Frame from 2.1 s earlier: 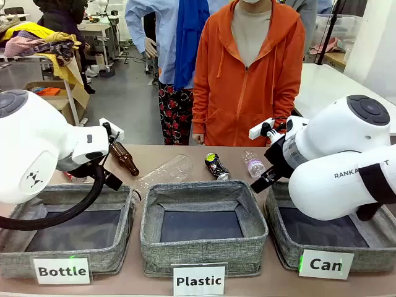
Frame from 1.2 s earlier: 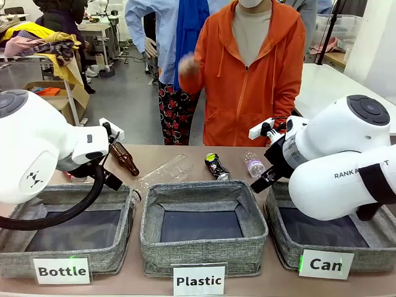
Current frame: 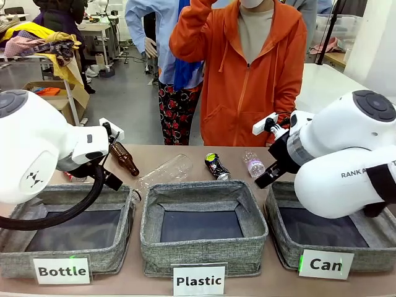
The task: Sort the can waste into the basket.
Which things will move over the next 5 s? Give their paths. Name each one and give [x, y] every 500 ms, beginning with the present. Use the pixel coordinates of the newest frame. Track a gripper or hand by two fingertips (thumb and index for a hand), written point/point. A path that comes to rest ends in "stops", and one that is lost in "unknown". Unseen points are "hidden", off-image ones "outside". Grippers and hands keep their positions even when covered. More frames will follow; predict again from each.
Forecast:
large clear plastic bottle: [162, 176] [162, 176] [162, 176] [162, 176] [162, 176] [162, 176] [162, 176] [162, 174] [161, 169] [161, 163] [169, 169]
hand on the left: outside outside [213, 103]/[207, 107] [201, 137]/[197, 138] [204, 142]/[201, 143] [208, 143]/[204, 143] [206, 142]/[202, 143] [201, 141]/[196, 143] [192, 140]/[184, 145] [184, 140]/[172, 146] [183, 141]/[168, 150]
robot's left gripper: [120, 189]/[98, 174] [138, 183]/[114, 176] [68, 162]/[67, 172] outside outside stops
robot's right gripper: [278, 167]/[258, 183] [280, 166]/[256, 176] [322, 164]/[309, 148] [383, 165]/[383, 137] outside outside [395, 172]/[393, 142] [327, 157]/[302, 139] [290, 158]/[259, 152] [285, 156]/[255, 151] [272, 147]/[245, 140]

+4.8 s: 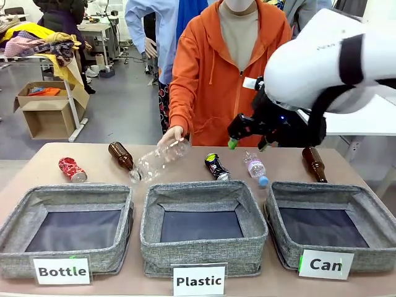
large clear plastic bottle: [160, 160] [182, 181] [205, 202] [201, 220] [205, 220] stops
crushed black can: [217, 167] [217, 167] [217, 167] [217, 167] [217, 167] [217, 167] [217, 167] [217, 167] [216, 168] [216, 167] [240, 168]
brown glass bottle: [314, 164] [314, 164] [314, 164] [314, 164] [314, 164] [314, 164] [314, 164] [314, 164] [314, 164] [308, 160] [276, 142]
hand on the left: [178, 139]/[165, 147] [190, 143]/[174, 154] [201, 148]/[184, 161] [200, 131]/[196, 134] [178, 145]/[175, 146] [178, 144]/[174, 146] [183, 145]/[178, 146] [190, 145]/[186, 146] [195, 145]/[191, 145] [198, 141]/[193, 143] [214, 127]/[205, 133]
hand on the right: outside outside [268, 148]/[272, 151] outside [249, 148]/[252, 151] outside outside outside [279, 136]/[284, 141] [295, 150]/[309, 153] [271, 137]/[276, 141]
robot's right gripper: [261, 149]/[233, 146] [317, 166]/[295, 152] [357, 181]/[343, 158] [345, 180]/[333, 157] [275, 149]/[249, 136] [243, 150]/[216, 149] [228, 163]/[204, 166] [227, 172]/[210, 174] [221, 174]/[214, 174] [216, 170]/[206, 171] [208, 148]/[197, 152]

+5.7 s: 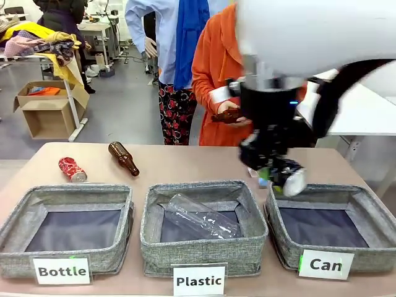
crushed black can: [273, 169] [334, 163] [358, 173] [352, 178] [338, 200] [338, 225] [346, 240] stops
brown glass bottle: [231, 116] [205, 118] [141, 142] [94, 196] [103, 221] stops
hand on the left: [236, 107]/[223, 118] [219, 111]/[207, 123] [160, 134]/[145, 142] [114, 183]/[88, 185] [121, 185]/[99, 187] [155, 160]/[145, 160] [195, 144]/[192, 146] [189, 143]/[185, 144] stops
hand on the right: [236, 119]/[230, 124] [235, 117]/[231, 124] [232, 122]/[229, 128] [225, 125]/[223, 132] [228, 125]/[226, 132] [242, 134]/[242, 139] [258, 147]/[261, 150] outside outside outside outside
robot's left gripper: outside outside outside outside outside outside outside [16, 134]/[45, 162] [50, 136]/[60, 164] [48, 138]/[61, 166] [47, 138]/[60, 166]
robot's right gripper: [274, 170]/[261, 178] [341, 164]/[328, 162] [358, 179]/[350, 182] [348, 182]/[347, 189] [338, 173]/[348, 192] [336, 169]/[345, 186] [330, 168]/[323, 174] [329, 170]/[315, 147] [333, 159]/[329, 125] stops

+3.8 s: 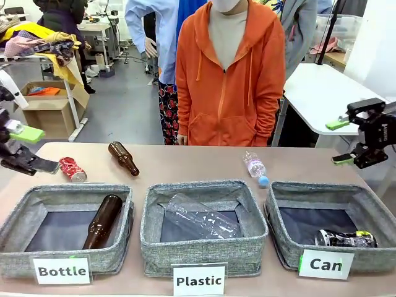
brown glass bottle: [123, 158] [123, 158] [123, 158] [123, 158] [123, 158] [124, 160] [119, 156] [79, 192] [83, 213] [85, 221] [85, 221]
hand on the left: [186, 144]/[181, 145] [187, 144]/[181, 145] [188, 144]/[182, 144] [176, 138]/[168, 139] [149, 138]/[134, 140] [136, 152]/[118, 154] [130, 151]/[108, 155] [97, 179]/[67, 186] [97, 183]/[78, 191] [137, 164]/[127, 169] [185, 144]/[181, 146]
robot's left gripper: [39, 139]/[56, 167] [49, 137]/[62, 166] [47, 138]/[60, 166] [47, 138]/[60, 166] [52, 136]/[46, 156] [72, 145]/[52, 159] [6, 104]/[3, 130] outside outside outside outside

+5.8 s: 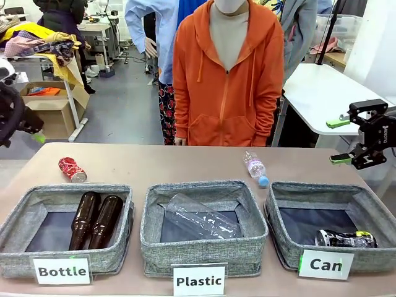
small plastic bottle with blue cap: [256, 168] [256, 168] [256, 168] [256, 168] [254, 166] [248, 166] [237, 173] [213, 192] [214, 201] [212, 209] [212, 209]
hand on the left: [184, 145]/[179, 146] [188, 145]/[183, 146] [191, 145]/[186, 146] [194, 145]/[190, 145] [196, 145]/[192, 145] [196, 145]/[192, 145] [195, 144]/[191, 145] [196, 144]/[192, 145] [193, 145]/[189, 146] [189, 145]/[185, 146] [185, 145]/[180, 146]
hand on the right: outside outside outside [246, 125]/[243, 129] [246, 146]/[253, 152] [250, 148]/[258, 157] [249, 152]/[256, 166] [225, 173]/[230, 184] [232, 153]/[234, 161] [235, 133]/[233, 139] outside
robot's left gripper: [39, 142]/[9, 145] [32, 138]/[2, 144] [49, 141]/[20, 147] [70, 153]/[42, 156] [73, 161]/[45, 164] [81, 164]/[54, 174] [85, 169]/[58, 179] [89, 161]/[64, 173] [89, 160]/[65, 173] [80, 160]/[57, 174] [78, 163]/[53, 176]

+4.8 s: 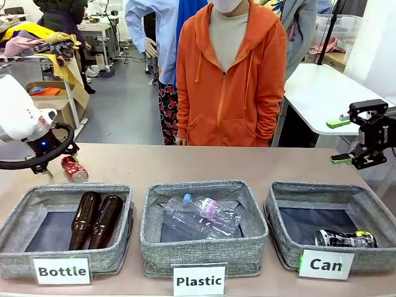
crushed red can: [74, 169] [76, 169] [77, 169] [74, 171] [72, 171] [69, 171] [63, 171] [47, 164] [20, 151] [12, 162] [76, 142]
hand on the left: [184, 145]/[180, 146] [185, 145]/[180, 146] [186, 144]/[182, 146] [193, 145]/[188, 147] stops
robot's left gripper: [76, 162]/[52, 176] [79, 163]/[54, 176] [79, 164]/[54, 176] [86, 171]/[59, 178] [80, 173]/[53, 177] [77, 174]/[57, 177] [68, 176]/[61, 177] [57, 164]/[57, 164] [42, 159]/[42, 159] [35, 168]/[35, 168] [93, 152]/[93, 152]
robot's right gripper: [331, 160]/[327, 126] [331, 160]/[327, 126] [331, 160]/[327, 126] [331, 160]/[327, 126] [331, 160]/[327, 126] [331, 160]/[327, 126] [331, 160]/[327, 126] [331, 160]/[327, 126] [331, 160]/[328, 126] [331, 160]/[328, 126] [353, 160]/[344, 126]

